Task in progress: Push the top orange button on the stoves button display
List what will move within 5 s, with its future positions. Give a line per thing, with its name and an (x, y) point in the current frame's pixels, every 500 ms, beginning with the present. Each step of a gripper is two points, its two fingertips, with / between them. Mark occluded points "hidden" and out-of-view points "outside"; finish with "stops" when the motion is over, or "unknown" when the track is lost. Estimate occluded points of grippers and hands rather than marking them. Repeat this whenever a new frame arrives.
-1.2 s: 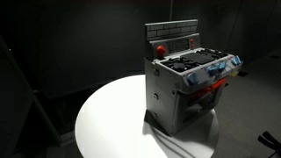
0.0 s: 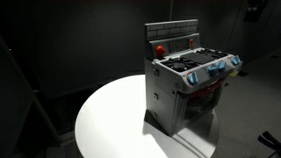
black robot gripper: (247, 21)/(255, 22) (221, 25)/(232, 22) (213, 25)/(226, 21) (210, 25)/(224, 20) (206, 30)/(220, 24) (201, 34)/(217, 30) (201, 40)/(216, 35) (199, 43)/(214, 38) (196, 43)/(211, 39) (194, 43)/(208, 38) (192, 43)/(207, 38)

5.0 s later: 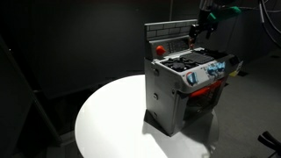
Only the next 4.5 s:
black robot gripper: (192, 43)/(207, 38) (192, 43)/(207, 39) (192, 43)/(207, 39) (192, 43)/(207, 39) (192, 43)/(207, 38) (196, 42)/(211, 38) (201, 42)/(216, 38) (206, 41)/(221, 38) (219, 44)/(234, 40) (227, 47)/(242, 43)

